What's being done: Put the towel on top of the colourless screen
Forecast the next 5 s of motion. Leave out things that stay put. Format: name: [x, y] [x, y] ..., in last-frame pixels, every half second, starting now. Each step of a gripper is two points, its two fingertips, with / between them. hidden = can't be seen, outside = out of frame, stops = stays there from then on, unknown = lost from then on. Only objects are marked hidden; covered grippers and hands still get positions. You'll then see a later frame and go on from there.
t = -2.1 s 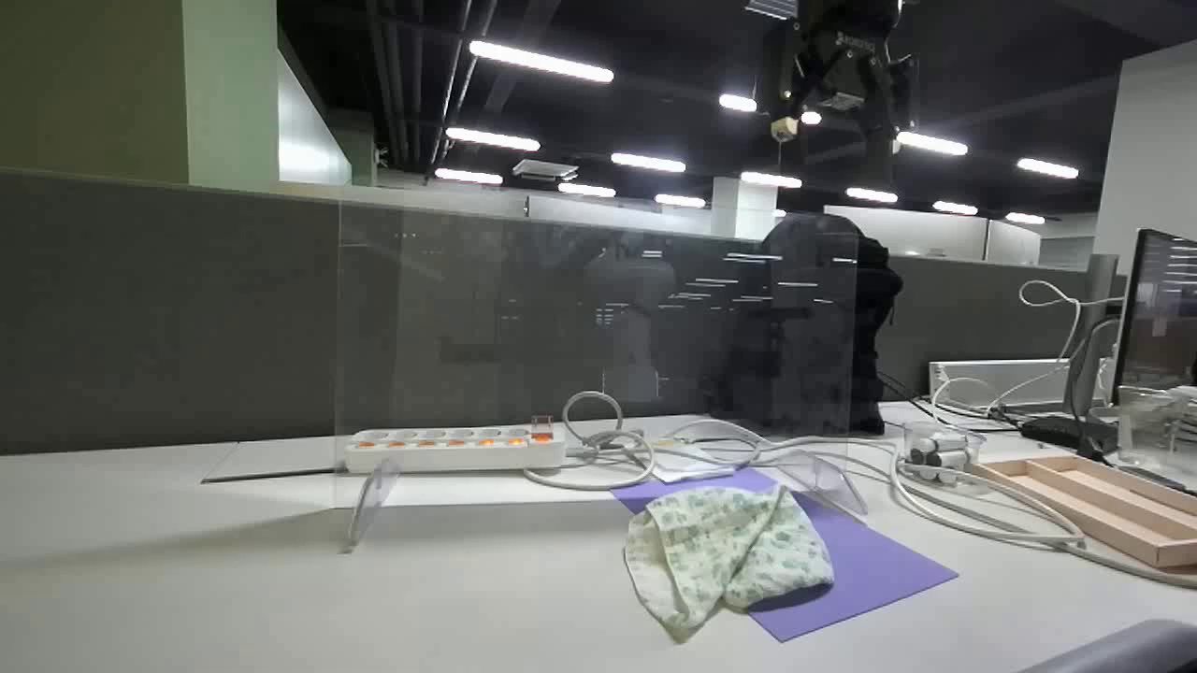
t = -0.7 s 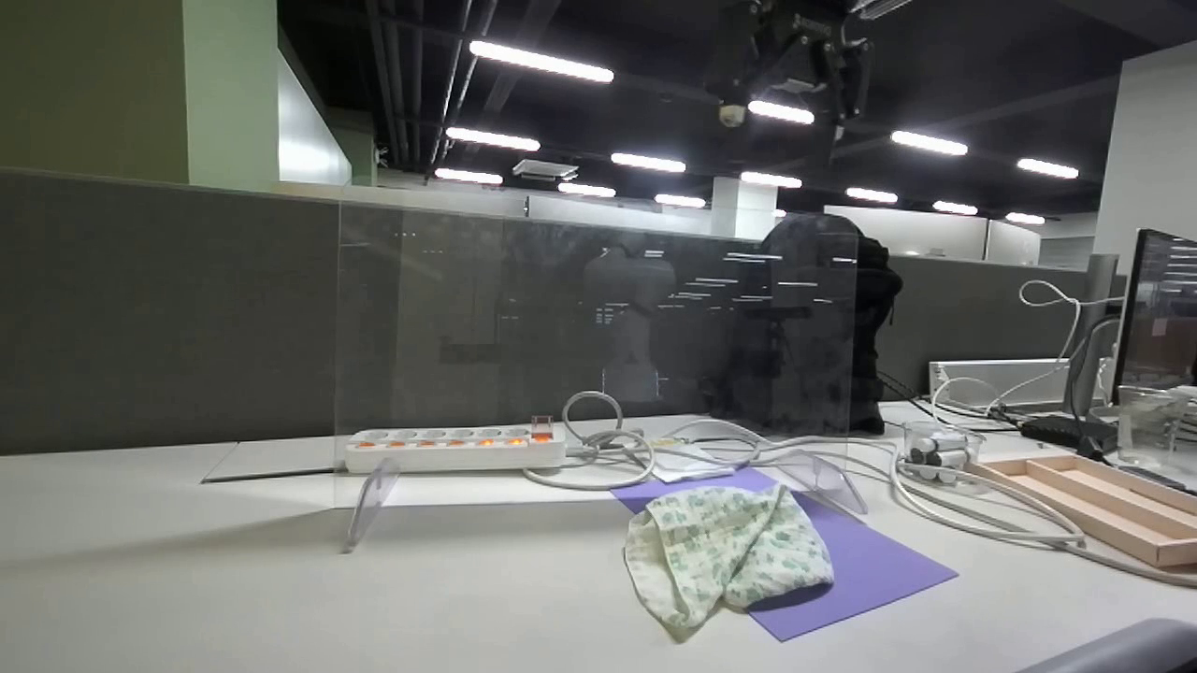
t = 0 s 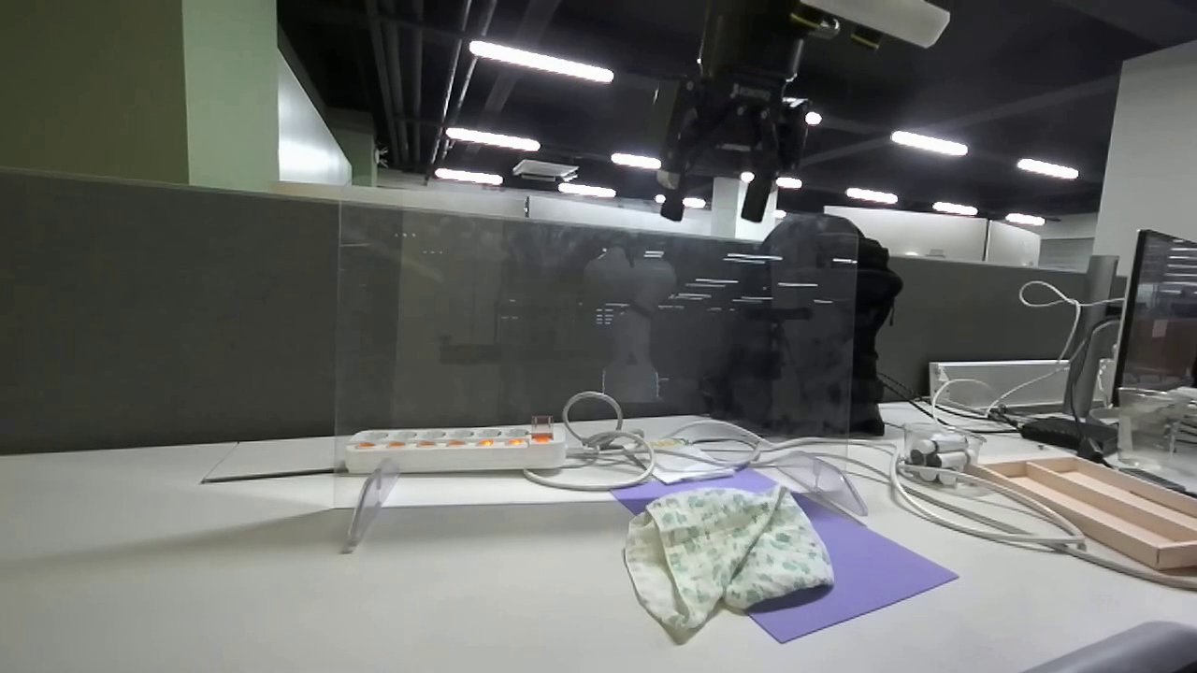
white towel with green pattern: [722, 555] [722, 555] [722, 555] [722, 555] [722, 555] [722, 555] [722, 555] [720, 556] [716, 557] [711, 559] [702, 519]
gripper: [746, 216]/[674, 216] [743, 211]/[671, 209] [754, 237]/[683, 239] [808, 339]/[739, 347] [839, 396]/[769, 405] [835, 402]/[766, 414] [829, 441]/[758, 455] [820, 479]/[750, 492] [781, 512]/[734, 520] [743, 514]/[733, 515] [714, 490]/[712, 490]

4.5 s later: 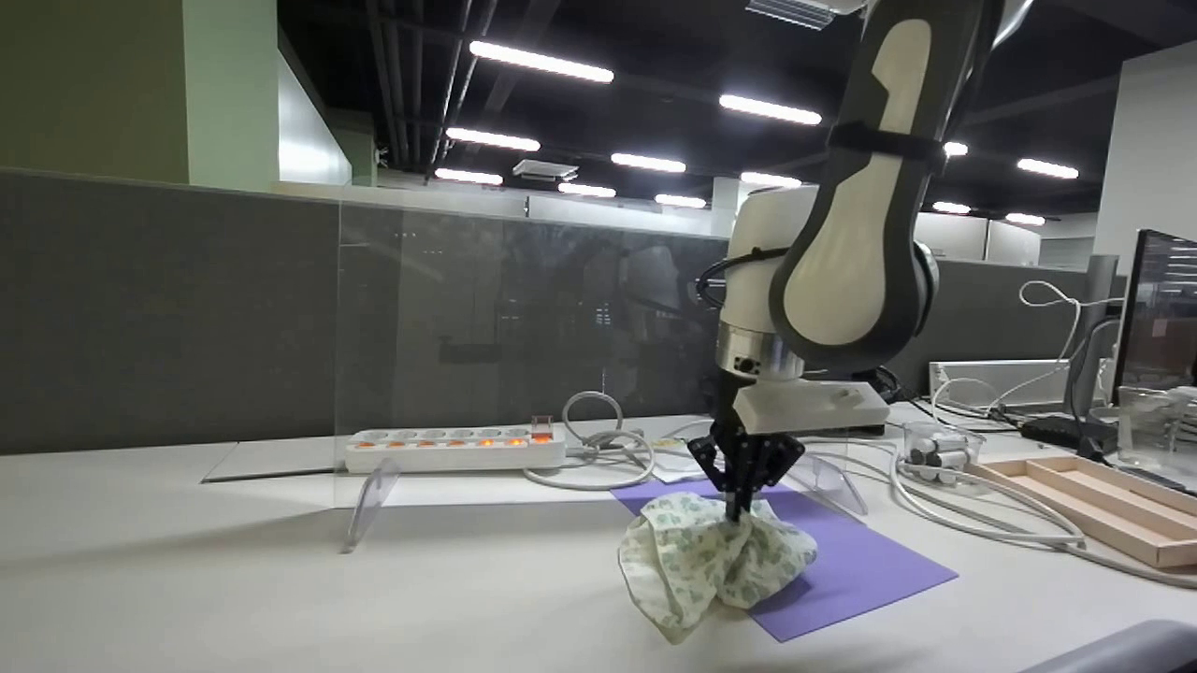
white towel with green pattern: [711, 559] [701, 516] [692, 473] [685, 431] [646, 383] [601, 293] [593, 188] [601, 155] [605, 158] [609, 163] [614, 168]
gripper: [740, 514]/[733, 515] [713, 486]/[711, 487] [683, 395]/[681, 395] [680, 323]/[678, 323] [654, 309]/[652, 309] [599, 214]/[598, 213] [603, 90]/[601, 90] [608, 65]/[606, 65] [618, 78]/[617, 77] stops

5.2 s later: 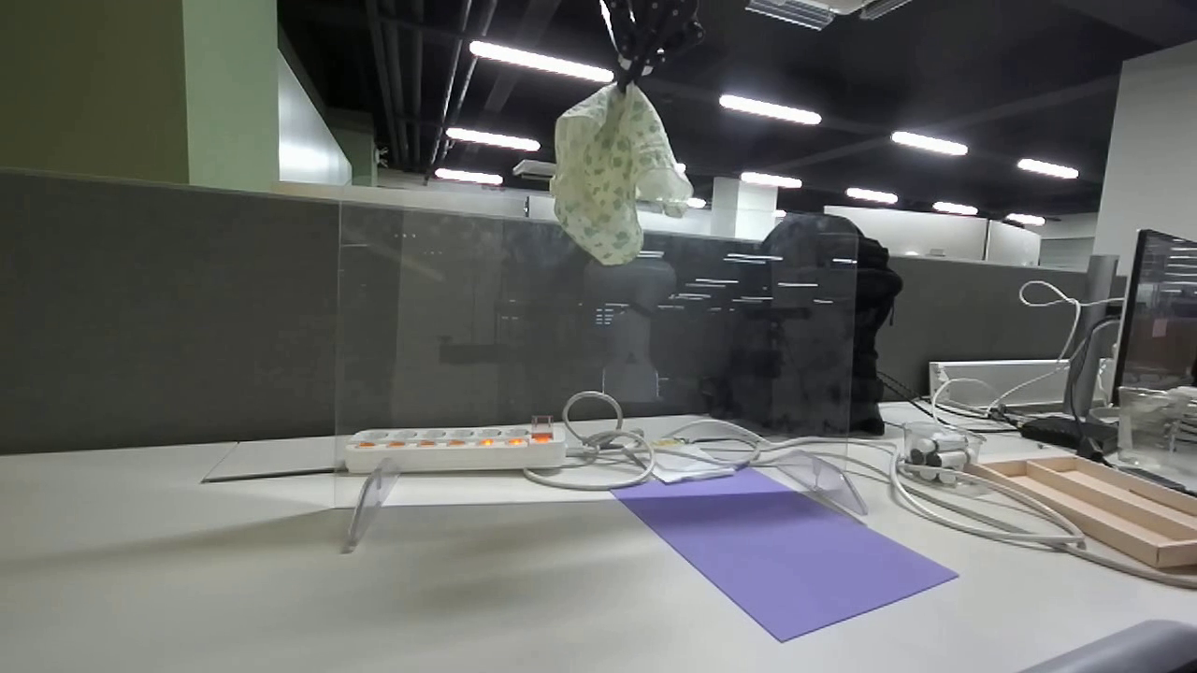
white towel with green pattern: [615, 170] [614, 197] [613, 216] [612, 220] [600, 461] [594, 540] stops
gripper: [624, 88]/[623, 88] [629, 136]/[627, 135] [617, 145]/[611, 144] [631, 156]/[595, 149] [633, 150]/[589, 141] [601, 167]/[584, 164] [610, 164]/[572, 158] [603, 198]/[540, 186] [605, 262]/[539, 250] [606, 264]/[540, 254] [620, 313]/[558, 309]

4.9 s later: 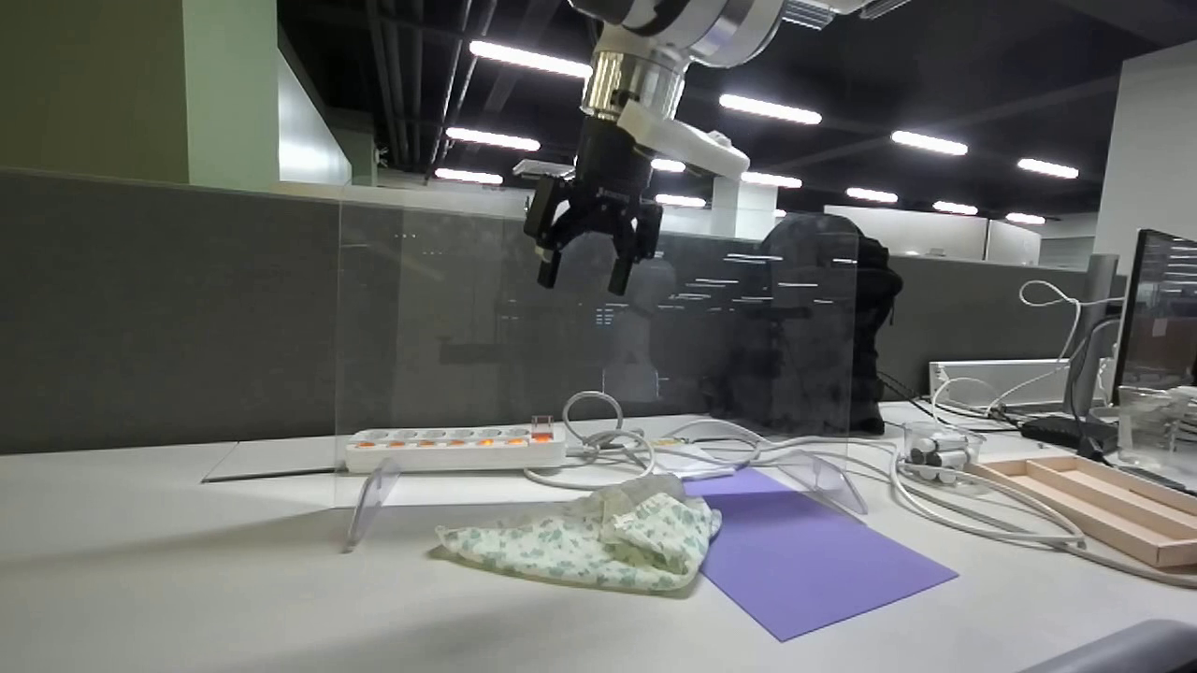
white towel with green pattern: [589, 540] [589, 540] [589, 540] [589, 540] [589, 540] [589, 542] [591, 541] [593, 524] [595, 506] [596, 487] [593, 449]
gripper: [612, 293]/[549, 287] [642, 369]/[584, 372] [668, 408]/[613, 419] [668, 432]/[615, 448] [678, 480]/[628, 507] [673, 502]/[637, 522] [653, 509]/[644, 514] [643, 513]/[642, 514] [617, 471]/[616, 472] [611, 360]/[610, 361] [611, 346]/[611, 346]

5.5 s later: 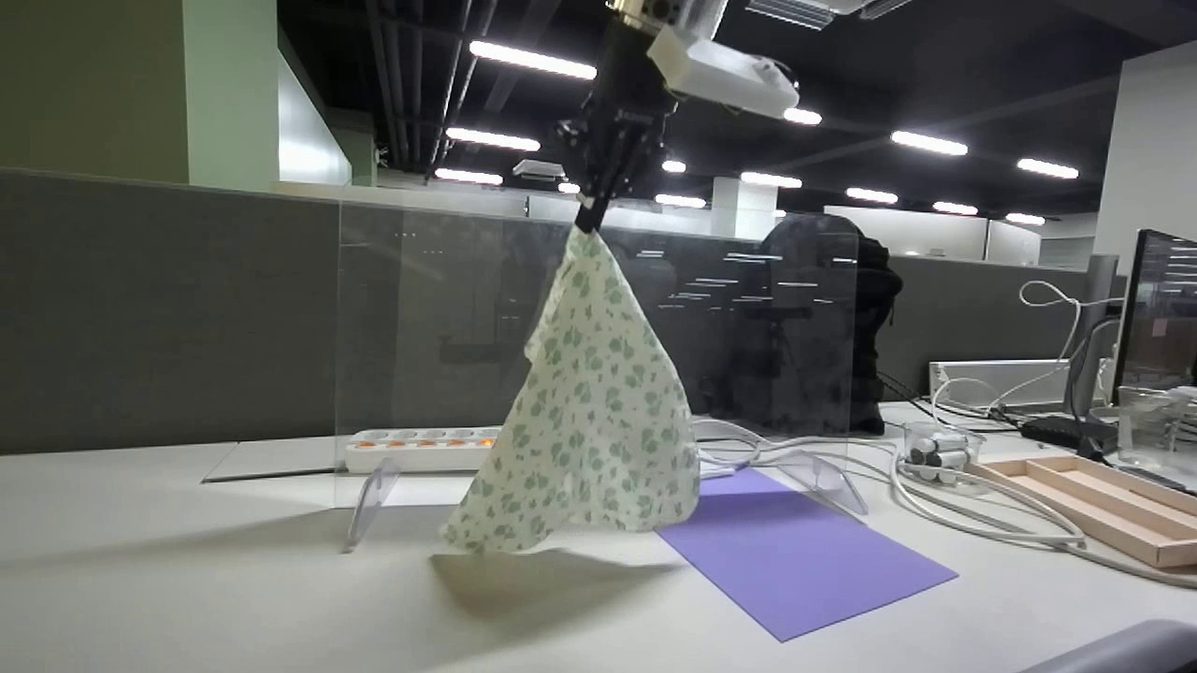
white towel with green pattern: [589, 411] [587, 274] [617, 166] [645, 163] [629, 175] [637, 210] [621, 221] [633, 238] [630, 252] [629, 259] [627, 267]
gripper: [585, 226]/[584, 226] [591, 75]/[590, 74] outside outside [654, 0]/[653, 0] [629, 50]/[629, 50] [637, 66]/[637, 66] [618, 103]/[617, 103] [598, 125]/[597, 124] [597, 133]/[596, 133] [598, 153]/[597, 153]

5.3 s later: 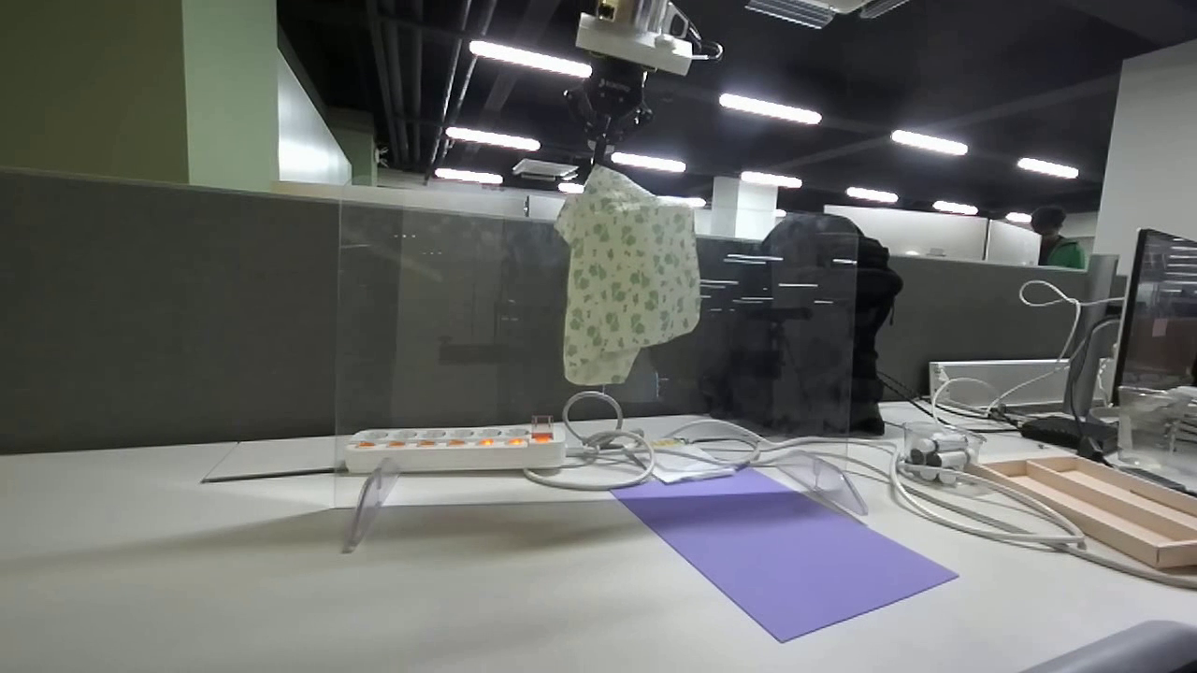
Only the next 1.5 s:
gripper: [595, 168]/[595, 168] [589, 174]/[588, 174] [595, 178]/[580, 174] [601, 163]/[558, 151]

